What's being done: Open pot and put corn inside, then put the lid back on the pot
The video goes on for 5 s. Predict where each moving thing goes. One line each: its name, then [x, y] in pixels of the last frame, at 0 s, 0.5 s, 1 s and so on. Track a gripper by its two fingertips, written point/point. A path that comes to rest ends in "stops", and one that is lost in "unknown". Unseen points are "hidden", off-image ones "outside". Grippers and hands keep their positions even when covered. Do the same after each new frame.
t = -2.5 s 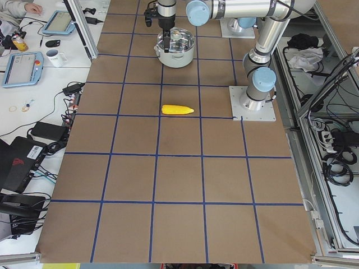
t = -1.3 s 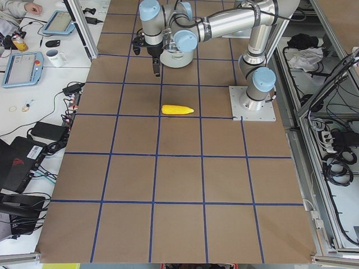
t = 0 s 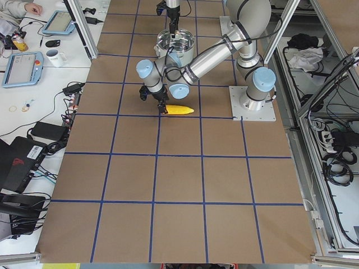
yellow corn cob: [177, 110] [177, 110] [177, 108] [176, 101] [174, 93] [175, 72] [175, 50] [174, 35] [172, 39] [172, 42] [173, 44]
glass pot lid: [176, 39] [176, 39] [175, 38] [174, 34] [173, 30] hidden hidden hidden hidden hidden hidden
robot's left gripper: [167, 113]/[168, 101] [173, 115]/[174, 102] [174, 113]/[174, 106] [175, 109]/[175, 103] [169, 96]/[169, 92] [162, 64]/[162, 60] [168, 43]/[169, 39] [170, 38]/[171, 33] [166, 41]/[168, 37] [166, 45]/[168, 36] [166, 48]/[169, 38]
robot's right gripper: [173, 39]/[176, 31] [174, 39]/[176, 32] [174, 39]/[176, 33] [174, 37]/[175, 32] [172, 26]/[173, 22] outside outside stops

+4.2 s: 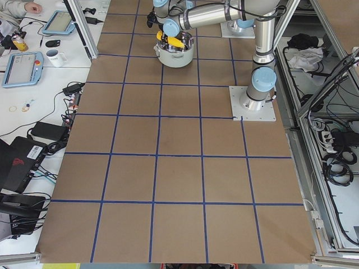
robot's left gripper: [167, 43]/[168, 38] [166, 47]/[169, 36] [163, 45]/[166, 36] [153, 37]/[156, 28] [151, 45]/[154, 34] [159, 50]/[161, 39] [161, 51]/[162, 40] [162, 51]/[162, 41] [161, 53]/[162, 43] stops
robot's right gripper: outside outside outside outside [171, 15]/[172, 11] [173, 33]/[174, 28] [175, 36]/[176, 31] stops

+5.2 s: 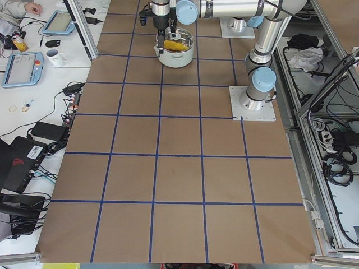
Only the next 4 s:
robot's left gripper: [161, 54]/[162, 44] [161, 54]/[162, 44] [161, 53]/[162, 43] [161, 54]/[161, 44] [161, 55]/[161, 45] [161, 55]/[161, 45] [161, 52]/[162, 42] [163, 47]/[163, 36] [162, 48]/[163, 36]
robot's right gripper: [174, 38]/[175, 33] [174, 37]/[175, 33] [175, 37]/[175, 33] [175, 38]/[175, 33] [174, 37]/[175, 33] [174, 37]/[175, 31] [170, 12]/[172, 5] outside outside

